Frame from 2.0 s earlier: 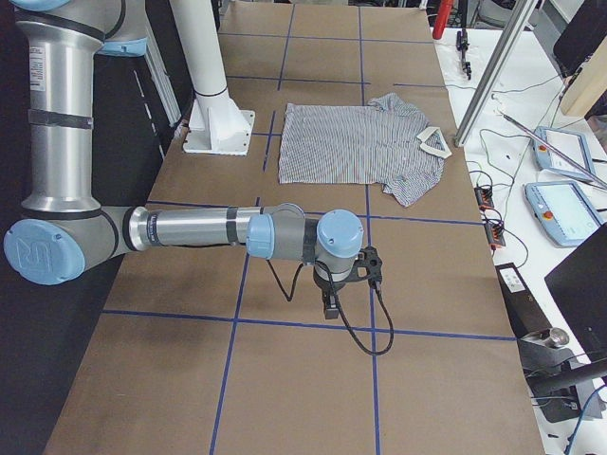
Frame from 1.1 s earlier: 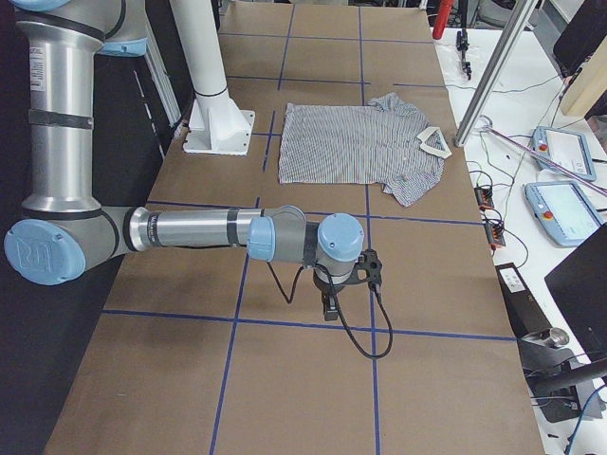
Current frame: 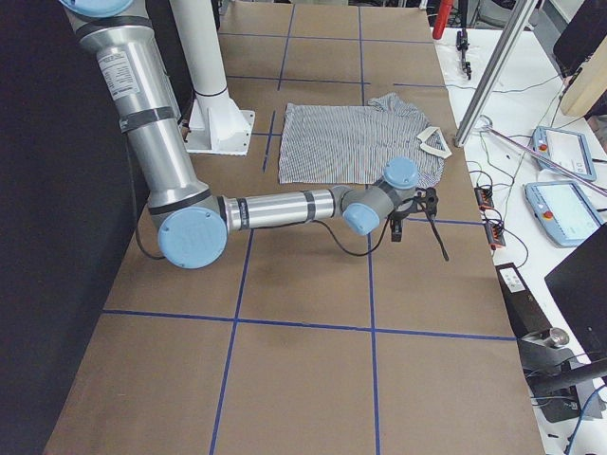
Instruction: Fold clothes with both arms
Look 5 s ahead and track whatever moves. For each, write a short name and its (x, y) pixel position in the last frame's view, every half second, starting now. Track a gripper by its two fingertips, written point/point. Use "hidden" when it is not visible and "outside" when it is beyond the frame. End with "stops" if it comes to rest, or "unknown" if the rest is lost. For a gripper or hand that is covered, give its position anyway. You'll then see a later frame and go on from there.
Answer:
robot's left gripper: outside outside outside outside outside outside outside outside (353, 14)/(351, 16) (364, 49)/(363, 54) (385, 76)/(387, 85)
robot's right gripper: (394, 212)/(395, 237) (405, 182)/(400, 201) (403, 190)/(398, 205) (405, 199)/(400, 211) (404, 204)/(404, 206) (405, 180)/(405, 180) (405, 160)/(405, 160) (413, 161)/(413, 161) (415, 152)/(413, 159) (404, 139)/(400, 158) (389, 142)/(384, 164)

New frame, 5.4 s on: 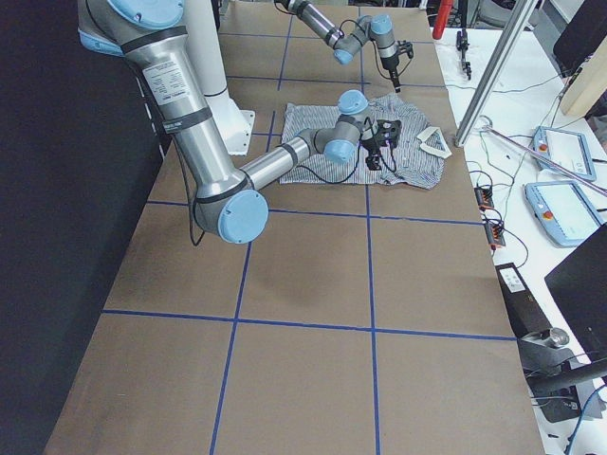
robot's left gripper: (396, 86)/(398, 94) (394, 92)/(395, 98) (393, 95)/(394, 99) (397, 96)/(397, 96) (394, 105)/(394, 106) (395, 117)/(395, 117) (399, 119)/(399, 119) (390, 116)/(394, 122) (370, 110)/(372, 114) (341, 100)/(342, 102) (336, 102)/(336, 104)
robot's right gripper: (384, 148)/(379, 169) (383, 150)/(379, 172) (384, 151)/(379, 173) (383, 153)/(378, 174) (382, 153)/(377, 174) (381, 156)/(376, 177) (382, 158)/(377, 179) (377, 156)/(371, 177) (343, 151)/(333, 170) (301, 159)/(290, 175) (294, 170)/(284, 183)

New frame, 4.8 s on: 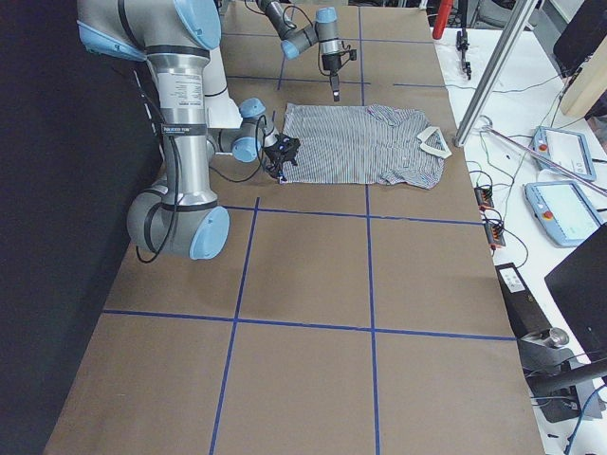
robot's left gripper: (337, 101)/(338, 103) (335, 102)/(336, 104) (335, 102)/(336, 105) (335, 102)/(336, 105) (335, 102)/(336, 105) (335, 102)/(336, 104) (335, 102)/(336, 104) (310, 104)/(313, 108) (294, 99)/(296, 104) (290, 102)/(291, 107) (290, 105)/(290, 107)
robot's right gripper: (296, 166)/(285, 180) (294, 171)/(283, 184) (291, 174)/(282, 185) (288, 177)/(280, 187) (286, 179)/(279, 187) (281, 178)/(281, 178) (282, 174)/(282, 175) stops

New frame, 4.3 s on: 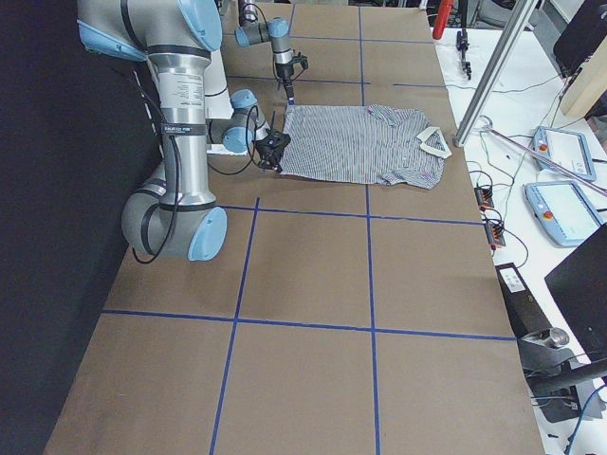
striped polo shirt: (360, 145) (360, 145) (360, 145) (360, 145) (360, 145) (360, 145) (360, 145) (360, 145) (360, 145) (348, 145) (334, 144)
robot's left gripper: (290, 101)/(292, 106) (289, 104)/(290, 107) (290, 105)/(290, 105) (290, 104)/(290, 104) (290, 105)/(291, 107) (290, 105)/(291, 107) (291, 104)/(292, 107) (292, 105)/(292, 108) (292, 106)/(292, 106) (288, 100)/(288, 100) (266, 97)/(266, 97)
robot's right gripper: (280, 172)/(280, 172) (280, 172)/(280, 172) (280, 172)/(280, 172) (280, 172)/(279, 172) (279, 172)/(279, 172) (279, 172)/(279, 172) (279, 172)/(279, 172) (279, 172)/(279, 173) (279, 172)/(278, 172) (268, 168)/(268, 169) (251, 163)/(251, 164)

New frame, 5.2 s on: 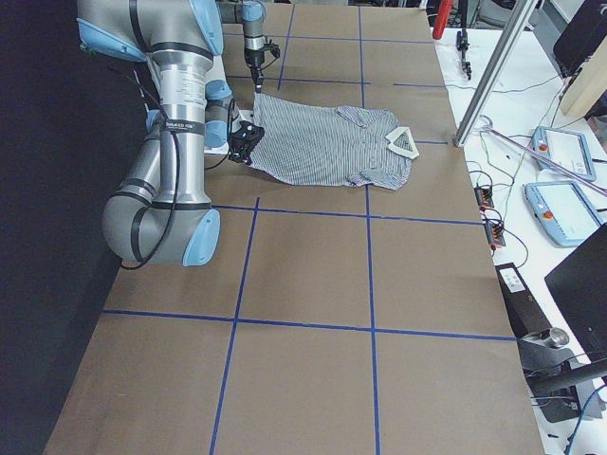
striped polo shirt: (329, 144) (338, 145) (346, 145) (352, 145) (359, 145) stops
robot's left gripper: (259, 94)/(259, 94) (264, 87)/(264, 87) (320, 88)/(320, 88) (360, 95)/(361, 95) (378, 98)/(378, 98) (381, 100)/(381, 100) (381, 102)/(381, 102) (380, 103)/(381, 104) (378, 101)/(381, 103) (376, 96)/(379, 98) (374, 96)/(378, 97)
robot's right gripper: (250, 164)/(250, 164) (259, 155)/(259, 155) (312, 151)/(312, 151) (370, 166)/(369, 166) (394, 173)/(394, 174) (397, 178)/(397, 178) (397, 177)/(396, 178) (397, 179)/(397, 179) (398, 175)/(395, 180) (367, 170)/(363, 177) (340, 174)/(334, 183)

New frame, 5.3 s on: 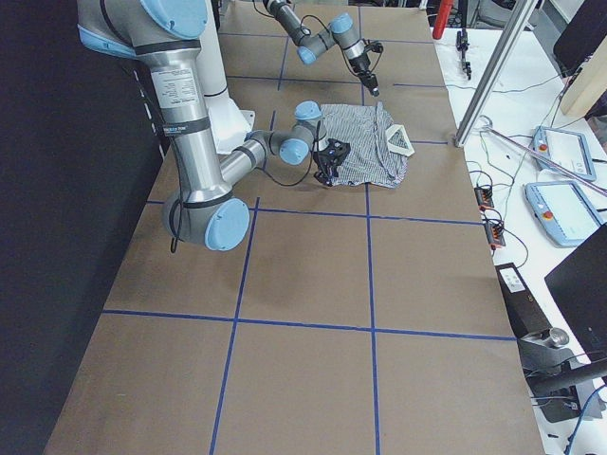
striped polo shirt: (362, 145) (355, 148) (347, 151) (339, 153) (315, 157) (290, 160) (283, 161) stops
robot's left gripper: (374, 96)/(377, 97) (374, 96)/(377, 97) (374, 96)/(377, 97) (374, 95)/(377, 96) (361, 97)/(364, 98) (333, 101)/(337, 102) (305, 108)/(309, 111) (299, 110)/(304, 115) (299, 111)/(303, 116) (298, 115)/(300, 117) (303, 112)/(303, 112)
robot's right gripper: (336, 177)/(330, 186) (333, 178)/(328, 186) (328, 181)/(327, 181) (290, 178)/(290, 178) (238, 157)/(238, 158) (228, 149)/(224, 155) (277, 143)/(264, 161) (293, 153)/(279, 171) stops

